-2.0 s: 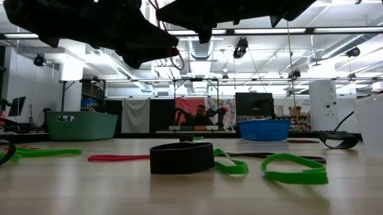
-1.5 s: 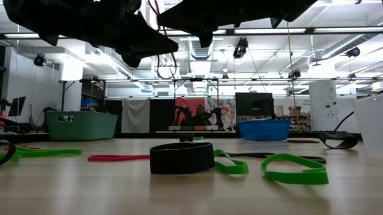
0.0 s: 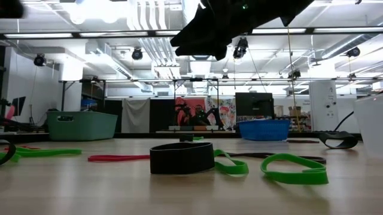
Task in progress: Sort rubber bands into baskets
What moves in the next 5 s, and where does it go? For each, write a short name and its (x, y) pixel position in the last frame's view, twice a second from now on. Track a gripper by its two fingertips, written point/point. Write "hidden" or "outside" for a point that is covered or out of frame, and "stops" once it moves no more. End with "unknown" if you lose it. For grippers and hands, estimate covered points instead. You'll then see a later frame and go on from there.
thin black rubber band: (272, 157) (272, 157) (272, 157) (272, 157) (272, 157) (272, 157) (272, 157) (272, 157) (272, 157) (272, 156) (233, 100)
robot's left gripper: outside outside outside outside (48, 12)/(37, 8) outside (122, 25)/(117, 24) (126, 32)/(123, 32) (129, 36)/(128, 36) stops
robot's right gripper: (173, 45)/(177, 52) (173, 46)/(177, 53) (173, 46)/(177, 53) (194, 77)/(197, 82) (250, 88)/(246, 94) (269, 66)/(269, 71) (315, 78)/(309, 83) (254, 107)/(252, 112) (253, 158)/(248, 153) (264, 197)/(264, 196) (231, 105)/(231, 105)

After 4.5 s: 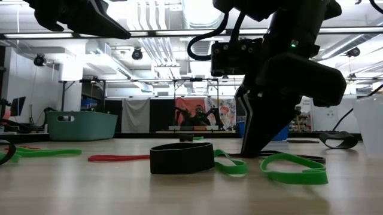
thin black rubber band: (272, 156) (233, 100) (227, 78) (254, 102) hidden hidden hidden hidden hidden hidden hidden
green rubber band: (45, 152) (45, 152) (45, 152) (45, 152) (45, 152) (45, 152) (45, 152) (45, 152) (45, 152) (45, 152) (95, 98)
robot's left gripper: (129, 36)/(128, 37) (129, 36)/(128, 37) (131, 34)/(129, 34) (132, 32)/(130, 32) (134, 34)/(133, 34) (135, 33)/(134, 33) (129, 28)/(126, 24) (74, 81)/(69, 78) (65, 122)/(52, 123) (63, 153)/(48, 160) (75, 144)/(75, 144)
robot's right gripper: (264, 197)/(264, 196) (231, 105)/(231, 105) (222, 66)/(222, 66) (254, 99)/(254, 99) (261, 113)/(261, 113) (257, 110)/(262, 108) (241, 77)/(245, 78) (237, 56)/(239, 59) (242, 52)/(243, 56) (241, 60)/(242, 63) (232, 66)/(233, 69)

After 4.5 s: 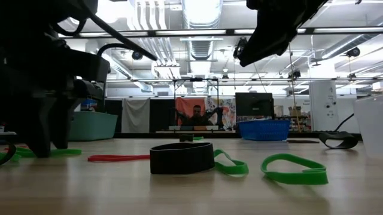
green rubber band: (45, 152) (95, 98) (144, 44) (146, 36) (138, 34) (145, 28) (147, 27) (186, 38) (243, 48) (283, 46) hidden
robot's left gripper: (63, 153)/(48, 160) (75, 144)/(75, 144) (140, 39)/(140, 39) (143, 23)/(143, 23) (139, 23)/(139, 23) (143, 12)/(143, 12) (145, 14)/(145, 14) (149, 19)/(146, 15) (152, 23)/(148, 16) (152, 26)/(148, 19) (153, 27)/(149, 20)
robot's right gripper: (241, 60)/(242, 63) (232, 66)/(233, 69) (196, 80)/(198, 81) (186, 68)/(187, 70) (171, 24)/(171, 31) (164, 13)/(165, 23) (158, 15)/(159, 18) (165, 25)/(165, 25) (235, 43)/(235, 43) (311, 51)/(311, 51) outside

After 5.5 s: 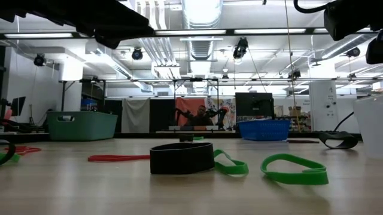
wide black rubber band: (4, 152) (4, 152) (4, 152) (4, 152) (4, 152) (4, 153) (6, 154) (12, 142) (35, 111) (74, 99) (92, 98)
robot's left gripper: (151, 31)/(148, 25) (124, 62)/(113, 53) (109, 81)/(99, 74) (20, 107)/outside (9, 134)/outside (4, 143)/outside (3, 155)/outside outside (59, 94)/(59, 94) (99, 87)/(99, 87) (93, 98)/(93, 98)
robot's right gripper: outside (310, 60)/(305, 66) (243, 1)/(242, 5) (228, 22)/(228, 24) (228, 19)/(228, 21) (228, 19)/(228, 22) (229, 21)/(229, 23) (231, 24)/(231, 26) (231, 24)/(231, 26) (230, 23)/(230, 25) (224, 30)/(225, 31)

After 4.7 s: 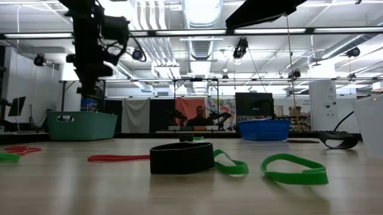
thin black rubber band: (303, 142) (303, 142) (303, 142) (303, 142) (303, 142) (303, 142) (303, 142) (303, 142) (302, 141) (297, 136) (254, 93)
robot's left gripper: (90, 94)/(90, 94) (93, 100)/(94, 101) (97, 96)/(101, 98) (125, 74)/(126, 74) (129, 59)/(127, 58) (135, 54)/(133, 54) (139, 51)/(137, 50) (140, 50)/(138, 49) (140, 50)/(139, 49) (141, 50)/(139, 49) (144, 53)/(142, 52)
robot's right gripper: (227, 25)/(228, 27) (223, 32)/(224, 33) (221, 35)/(223, 36) (223, 55)/(227, 56) (267, 99)/(272, 99) (288, 115)/(294, 114) (286, 128)/(293, 127) (290, 136)/(296, 135) (298, 145)/(300, 145) (290, 132)/(290, 132) (249, 81)/(249, 81)

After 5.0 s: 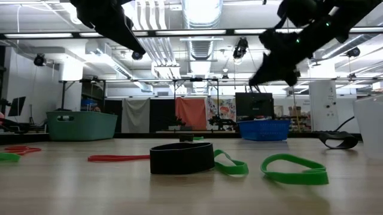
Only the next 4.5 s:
robot's left gripper: (144, 53)/(142, 52) (148, 49)/(147, 47) (149, 51)/(148, 49) (141, 56)/(139, 53) (85, 84)/(79, 81) (37, 129)/(25, 129) (29, 151)/(16, 155) (21, 157)/(19, 157) (38, 126)/(38, 126) (41, 87)/(41, 87)
robot's right gripper: (251, 84)/(251, 84) (253, 92)/(253, 92) (254, 100)/(256, 101) (234, 85)/(238, 90) (234, 68)/(235, 74) stops

